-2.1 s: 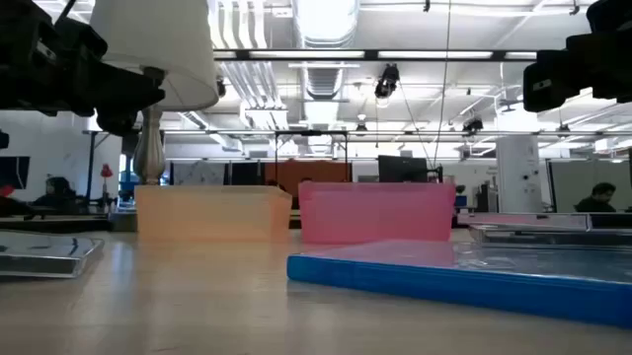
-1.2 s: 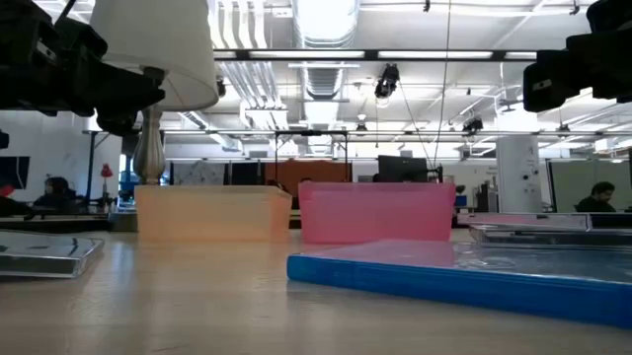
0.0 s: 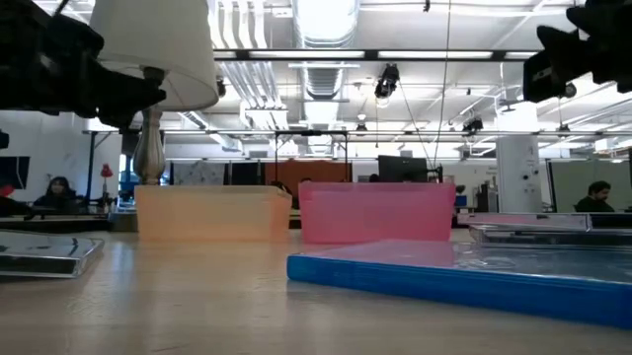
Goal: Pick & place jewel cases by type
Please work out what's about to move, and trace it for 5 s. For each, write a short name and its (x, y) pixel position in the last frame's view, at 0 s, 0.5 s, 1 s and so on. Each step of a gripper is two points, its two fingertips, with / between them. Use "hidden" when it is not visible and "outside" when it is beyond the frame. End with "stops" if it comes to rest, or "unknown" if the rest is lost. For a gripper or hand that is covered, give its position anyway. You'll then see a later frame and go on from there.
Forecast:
left gripper: (166, 93)/(161, 97) (168, 77)/(169, 90) (161, 37)/(167, 60) (188, 25)/(190, 47) (265, 15)/(254, 38) (365, 39)/(354, 70) (377, 128)/(359, 155) (381, 119)/(362, 147) (383, 126)/(364, 153) (413, 145)/(390, 174) (495, 174)/(462, 205)
right gripper: (567, 12)/(538, 30) (512, 34)/(499, 55) (494, 75)/(488, 97) (515, 85)/(518, 103) (577, 123)/(591, 141) (628, 138)/(630, 148) (616, 204)/(629, 205) (603, 212)/(624, 215) (593, 213)/(616, 216) (615, 215)/(629, 220) (604, 212)/(625, 221)

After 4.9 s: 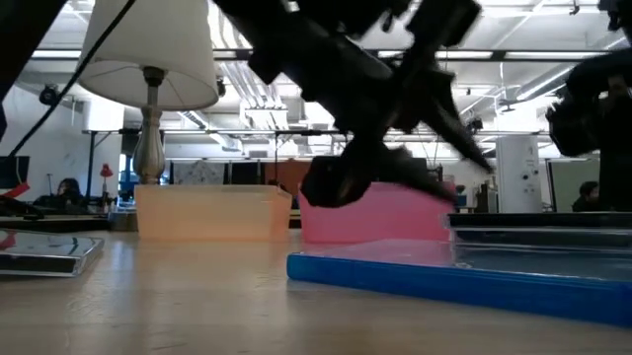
clear jewel case with dark tray: (545, 220) (537, 205) (535, 175) (537, 135) (470, 110) (409, 168) hidden hidden hidden hidden hidden
clear jewel case with dark tray: (548, 238) (545, 241) (511, 239) (456, 233) (433, 234) (434, 230) (434, 228) (434, 228) (434, 228) (446, 233) (469, 235)
blue Blu-ray case: (484, 275) (484, 275) (480, 275) (474, 274) (472, 274) (472, 274) (472, 274) (472, 274) (472, 274) (478, 276) (468, 283)
left gripper: (492, 171)/(459, 202) (506, 187)/(474, 216) (463, 183)/(434, 207) (383, 166)/(357, 182) (315, 128)/(294, 141) (245, 81)/(231, 102) (244, 88)/(231, 113) (290, 131)/(274, 157) (337, 174)/(317, 200) (394, 219)/(367, 244) (393, 225)/(363, 248)
right gripper: (606, 215)/(627, 222) (596, 199)/(617, 218) (592, 162)/(614, 184) (591, 111)/(616, 129) (491, 85)/(514, 99) (409, 144)/(429, 161) (412, 176)/(436, 199) (473, 189)/(504, 223) (533, 203)/(573, 247) (496, 182)/(543, 237) (497, 180)/(533, 232)

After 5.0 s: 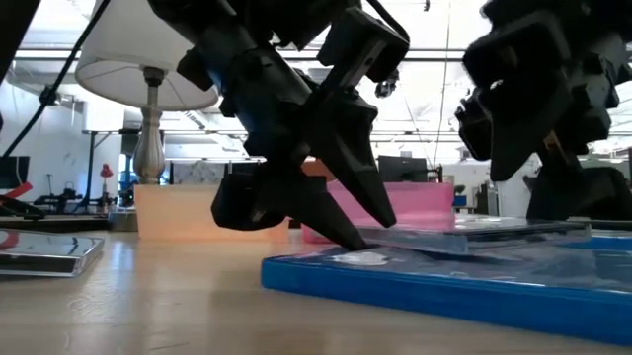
clear jewel case with dark tray: (469, 235) (474, 238) (464, 217) (449, 196) (414, 167) hidden hidden hidden hidden hidden hidden
clear jewel case with dark tray: (30, 252) (30, 252) (30, 252) (30, 252) (30, 252) (30, 252) (30, 252) (30, 252) (38, 252) (49, 251) (58, 251)
left gripper: (393, 225)/(363, 248) (401, 225)/(373, 247) (402, 225)/(375, 247) (381, 204)/(357, 225) (270, 94)/(254, 114) outside outside outside outside outside outside
right gripper: (497, 180)/(533, 232) (528, 211)/(583, 247) (500, 195)/(544, 222) (468, 176)/(502, 194) (425, 145)/(445, 156) (417, 113)/(434, 135) (432, 80)/(453, 124) (269, 112)/(304, 168) (180, 144)/(222, 204) (150, 157)/(195, 222) (121, 162)/(168, 234)

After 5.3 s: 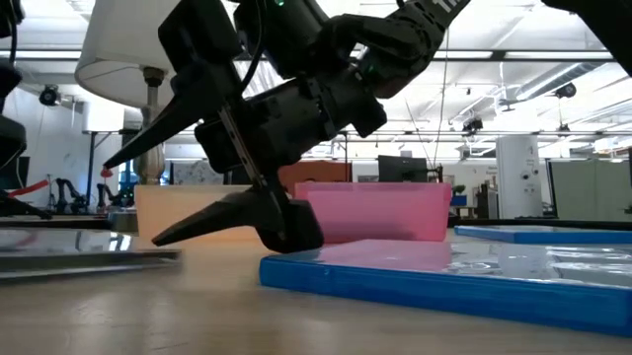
clear jewel case with dark tray: (63, 250) (77, 253) (78, 253) (86, 255) (96, 258) (99, 257) (99, 257) (99, 257) (93, 262) (89, 264) (87, 265)
blue Blu-ray case: (466, 278) (466, 278) (466, 278) (466, 278) (466, 278) (466, 278) (466, 278) (466, 278) (473, 283) (478, 281) (478, 273)
left gripper: outside outside outside outside outside (8, 234)/(11, 245) (50, 223)/(42, 238) (91, 211)/(73, 231) (109, 223)/(89, 240) (120, 232)/(99, 246) (118, 233)/(99, 247)
right gripper: (104, 166)/(152, 242) (104, 166)/(151, 241) (105, 170)/(153, 244) (124, 168)/(170, 236) (164, 175)/(207, 232) (222, 208)/(267, 255) (234, 197)/(280, 251) (247, 185)/(292, 247) (199, 192)/(253, 254) (189, 170)/(245, 239) (162, 141)/(220, 229)

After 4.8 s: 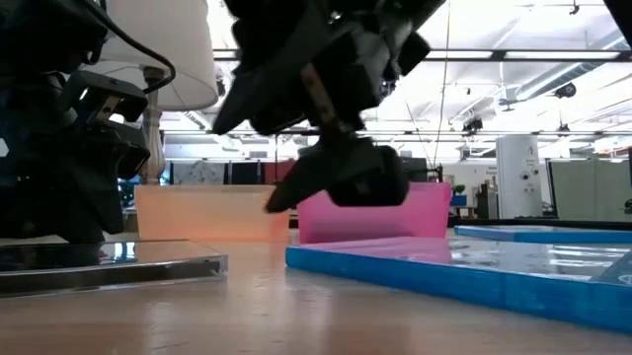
clear jewel case with dark tray: (89, 264) (85, 267) (82, 273) (78, 261) (75, 245) (52, 180) (37, 146) (40, 144) (57, 145) (68, 147) (79, 150)
blue Blu-ray case: (478, 273) (478, 273) (480, 273) (480, 273) (480, 273) (475, 271) (460, 266) stops
left gripper: (118, 233)/(99, 247) (117, 233)/(99, 247) (96, 233)/(76, 253) (82, 219)/(60, 253) (71, 201)/(47, 252) (66, 184)/(38, 235) (59, 177)/(30, 227) (59, 177)/(30, 227) (60, 177)/(31, 226) (65, 172)/(35, 221) (69, 168)/(39, 217)
right gripper: (215, 132)/(267, 209) (82, 155)/(149, 258) (12, 183)/(121, 271) (0, 189)/(115, 280) (0, 188)/(110, 289) (25, 208)/(124, 290) (34, 228)/(132, 286) (39, 235)/(138, 285) (76, 234)/(160, 280) (81, 229)/(165, 281) (87, 225)/(170, 281)

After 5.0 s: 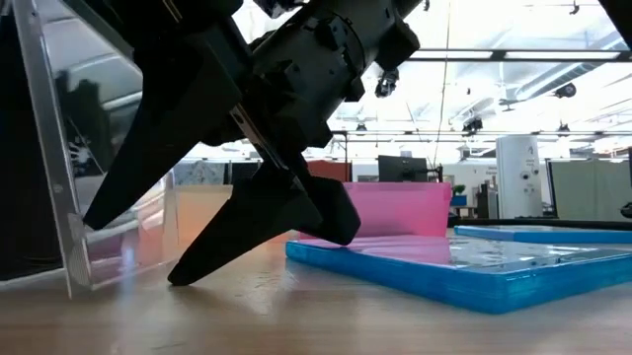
clear jewel case with dark tray: (79, 150) (83, 154) (71, 160) (77, 179) (77, 236) (77, 248) stops
blue Blu-ray case: (455, 265) (439, 268) (432, 267) (430, 267) (430, 267) (430, 267) (430, 267) (430, 267) (431, 267) (401, 267) (401, 267)
left gripper: (69, 168)/(39, 217) (82, 140)/(53, 166) (95, 111)/(70, 120) (95, 128)/(70, 132) (75, 155)/(49, 154) outside outside outside outside (2, 222)/(0, 235) (18, 227)/(4, 235)
right gripper: (87, 225)/(170, 281) (32, 193)/(122, 268) (24, 175)/(108, 253) (4, 108)/(74, 205) (21, 143)/(101, 217) (41, 164)/(121, 232) (52, 180)/(134, 250) (60, 194)/(144, 263) (87, 205)/(157, 265) (68, 186)/(128, 248) (68, 188)/(129, 250)

